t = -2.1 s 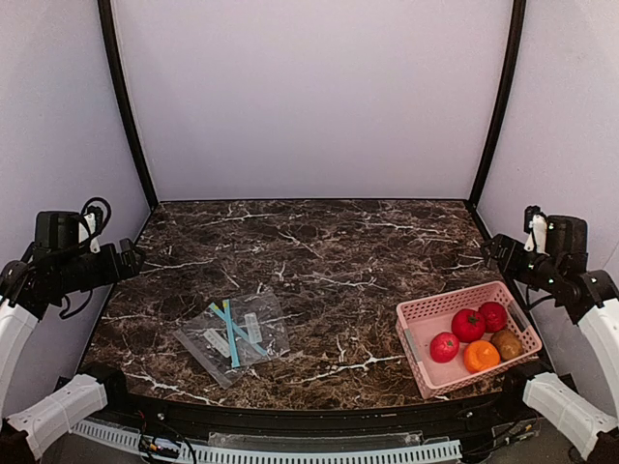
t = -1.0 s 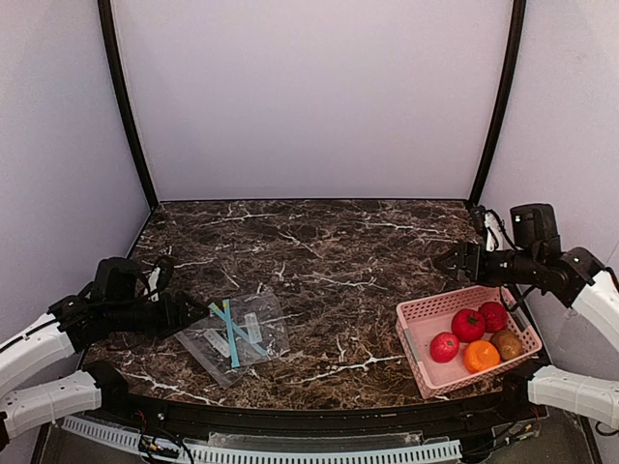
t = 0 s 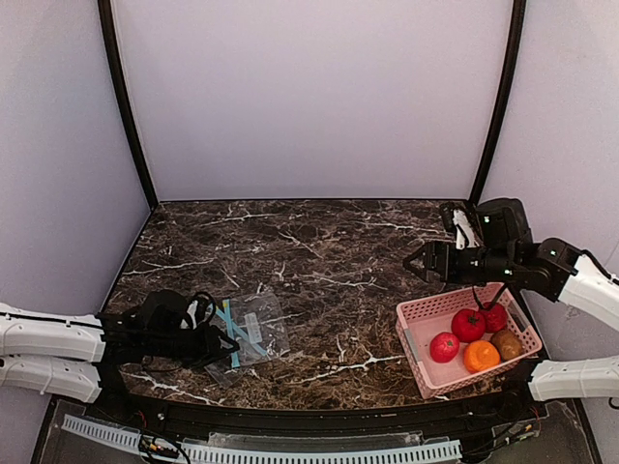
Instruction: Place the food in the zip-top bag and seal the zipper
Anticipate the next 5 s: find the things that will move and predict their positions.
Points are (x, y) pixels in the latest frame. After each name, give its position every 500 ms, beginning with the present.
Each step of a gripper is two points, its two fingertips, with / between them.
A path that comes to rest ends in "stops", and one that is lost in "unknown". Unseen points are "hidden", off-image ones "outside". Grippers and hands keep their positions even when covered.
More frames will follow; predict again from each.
clear zip-top bag with blue zipper: (256, 330) (256, 330) (256, 330) (259, 329) (267, 319) (287, 313) (327, 343) (344, 363) (346, 365) (350, 365) (356, 362)
left gripper: (239, 345)/(230, 357) (240, 347)/(231, 359) (242, 348)/(233, 360) (243, 350)/(235, 360) (246, 339)/(243, 346) (265, 329)/(264, 333) (299, 358)/(297, 362) (313, 380)/(311, 384) (314, 383)/(312, 388) (315, 382)/(313, 387) (318, 378)/(315, 384)
right gripper: (403, 261)/(407, 267) (408, 257)/(412, 263) (409, 258)/(412, 264) (410, 260)/(413, 266) (410, 260)/(413, 266) (401, 263)/(404, 270) (385, 274)/(388, 283) (375, 295)/(380, 305) (373, 300)/(379, 312) (372, 305)/(378, 316) (372, 308)/(375, 314)

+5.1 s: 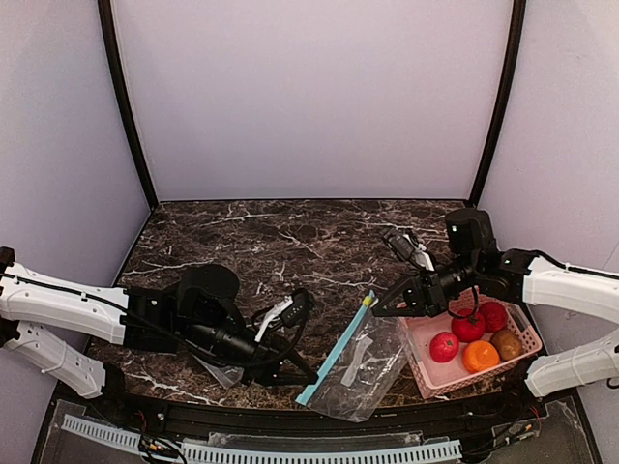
clear zip-top bag with blue zipper: (358, 362) (356, 357) (355, 355) (355, 355) (357, 354) (359, 353) (361, 351) (360, 350) (358, 344) (361, 333) (363, 322)
left gripper: (318, 377)/(315, 383) (353, 327)/(349, 334) (364, 318)/(361, 324) (367, 315)/(364, 321) (365, 313)/(363, 318) (364, 312)/(361, 316) (361, 313)/(359, 318) (356, 318)/(353, 323) (346, 325)/(343, 330) (336, 333)/(333, 338) (326, 341)/(323, 346)
right gripper: (372, 308)/(374, 313) (371, 309)/(373, 314) (369, 310)/(371, 314) (367, 311)/(368, 316) (367, 313)/(368, 317) (366, 314)/(368, 318) (366, 314)/(368, 319) (366, 311)/(368, 316) (368, 303)/(370, 307) (373, 291)/(375, 295) (377, 278)/(379, 283)

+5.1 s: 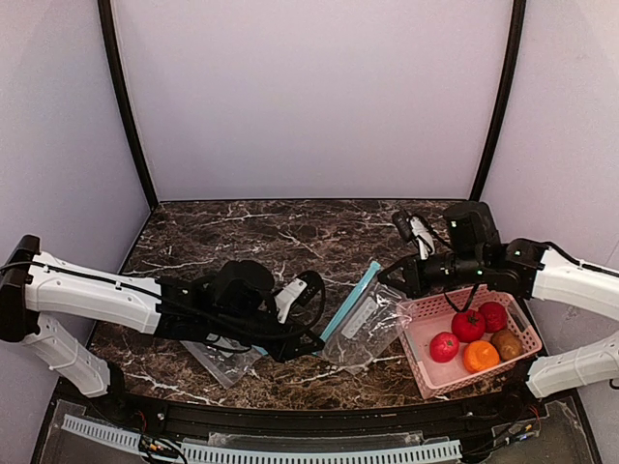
clear zip-top bag with blue zipper: (364, 320) (338, 305) (313, 279) (307, 291) (305, 296) (304, 299) (304, 302) (303, 310) (304, 307) (306, 304) (303, 314)
left gripper: (324, 343)/(321, 348) (302, 332)/(300, 336) (284, 312)/(282, 316) (284, 319)/(282, 324) (285, 322)/(283, 327) (285, 323)/(283, 328) (285, 325)/(283, 329) (287, 327)/(285, 332) (299, 317)/(297, 322) (311, 307)/(309, 313) (308, 312)/(306, 317)
right gripper: (378, 276)/(380, 280) (367, 262)/(370, 269) (341, 265)/(343, 272) (310, 266)/(312, 273) (299, 270)/(301, 277) (297, 275)/(299, 282) (298, 279)/(300, 285) (301, 283)/(303, 288) (306, 285)/(307, 290) (310, 287)/(311, 292) (304, 296)/(306, 301)

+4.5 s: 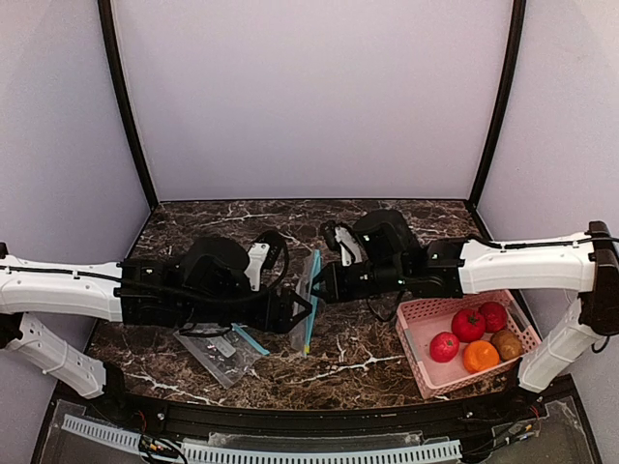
clear zip-top bag with blue zipper: (306, 304) (303, 314) (307, 316) (301, 317) (295, 315) (289, 313) (284, 313) (283, 313) (284, 314) (286, 317) (287, 318)
left gripper: (311, 306)/(309, 312) (307, 312)/(305, 316) (294, 304)/(292, 309) (287, 301)/(285, 306) (277, 301)/(275, 305) (287, 297)/(285, 302) (295, 300)/(294, 305) (291, 300)/(289, 305) (279, 299)/(277, 304) (268, 301)/(266, 306) (273, 305)/(271, 309)
right gripper: (310, 287)/(311, 292) (303, 296)/(305, 301) (298, 297)/(300, 302) (301, 301)/(303, 305) (305, 303)/(307, 308) (308, 298)/(310, 303) (300, 295)/(303, 301) (296, 302)/(299, 311) (301, 308)/(303, 321) (308, 310)/(310, 325) (295, 310)/(300, 322)

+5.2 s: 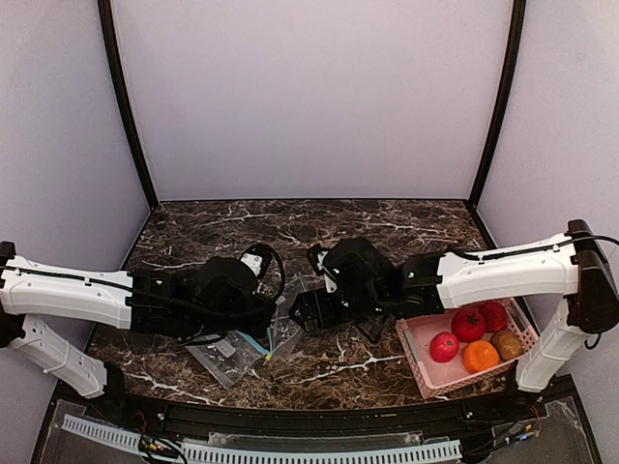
clear zip-top bag with blue zipper: (287, 318) (279, 315) (279, 314) (279, 313) (280, 314) (281, 315) (285, 317) (299, 323) (306, 328) (305, 329) (296, 334)
small red apple: (444, 347) (444, 347) (444, 347) (444, 347) (443, 347) (442, 347) (440, 339) (422, 306) (359, 302) (317, 298) (313, 304)
left gripper: (276, 305)/(274, 310) (270, 304)/(268, 309) (271, 304)/(269, 308) (272, 303)/(271, 308) (273, 303)/(272, 308) (274, 304)/(272, 308) (277, 305)/(275, 309) (291, 311)/(289, 316) (305, 316)/(303, 321) stops
right gripper: (289, 310)/(295, 321) (305, 305)/(311, 312) (362, 315)/(372, 319) (419, 325)/(433, 327) (429, 336)/(453, 341) (429, 340)/(455, 346) (429, 332)/(451, 339) (411, 296)/(424, 309) (349, 293)/(358, 305) (306, 290)/(315, 301) (301, 297)/(309, 309)

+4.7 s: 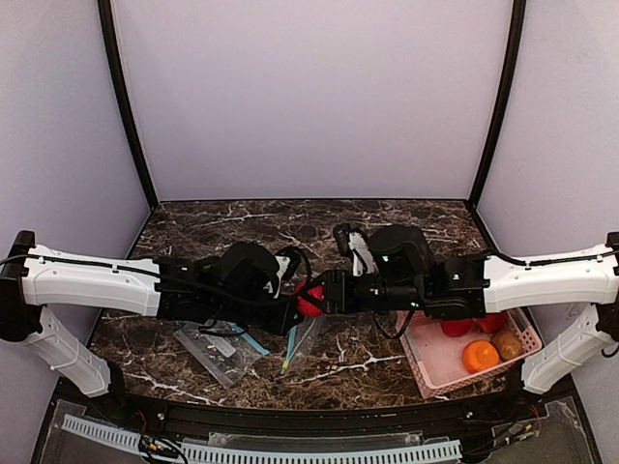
clear zip-top bag with blue zipper: (304, 330) (289, 338) (280, 346) (291, 352) (296, 355) (287, 351) (286, 338) (297, 327) (303, 339) (309, 348) (314, 352)
small red apple: (312, 299) (313, 309) (313, 318) (315, 320) (319, 324) (323, 332) (326, 341) (328, 342) (339, 322) (340, 321) (340, 326)
left gripper: (305, 316)/(303, 321) (305, 319)/(303, 324) (306, 323)/(304, 328) (312, 326)/(310, 331) (315, 327)/(314, 332) (314, 329)/(312, 334) (315, 326)/(314, 330) (324, 319)/(322, 324) (331, 324)/(329, 328) (335, 326)/(333, 331) (337, 326)/(335, 331)
right gripper: (301, 291)/(309, 303) (301, 303)/(309, 314) (301, 312)/(309, 324) (305, 310)/(313, 324) (309, 309)/(317, 325) (312, 320)/(321, 332) (314, 330)/(324, 340) (318, 331)/(328, 340) (329, 309)/(337, 320) (332, 307)/(339, 320) (332, 309)/(340, 325)

